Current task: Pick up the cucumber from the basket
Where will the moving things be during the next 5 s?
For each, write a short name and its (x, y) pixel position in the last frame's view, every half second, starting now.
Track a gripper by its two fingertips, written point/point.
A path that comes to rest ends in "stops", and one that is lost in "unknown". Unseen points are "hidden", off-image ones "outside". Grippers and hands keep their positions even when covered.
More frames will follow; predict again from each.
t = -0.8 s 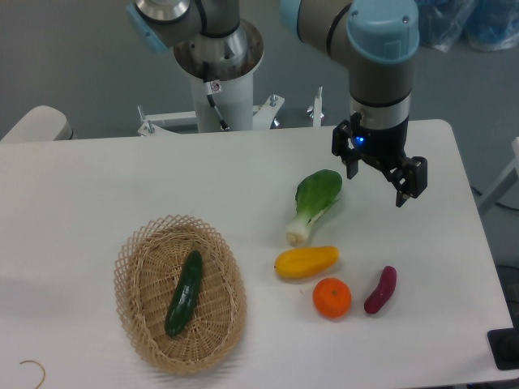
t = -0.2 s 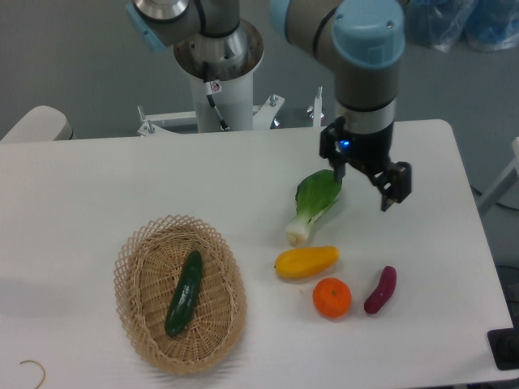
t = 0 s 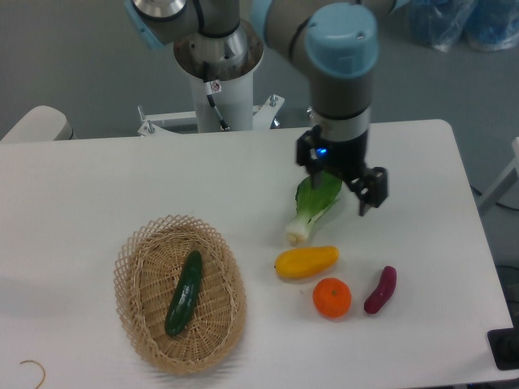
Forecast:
dark green cucumber: (184, 293) (184, 293) (184, 293) (184, 293) (184, 293) (184, 293) (184, 293) (189, 296) (202, 297) (285, 262) (377, 231)
gripper: (363, 212)/(321, 185) (271, 242)/(221, 229) (214, 269)/(165, 260) (209, 290)/(162, 287) (212, 299)/(169, 293) (208, 298)/(166, 291) (206, 298)/(169, 292) (195, 299)/(183, 296) (205, 300)/(193, 296) (289, 265)/(277, 260) (381, 237)/(369, 231)

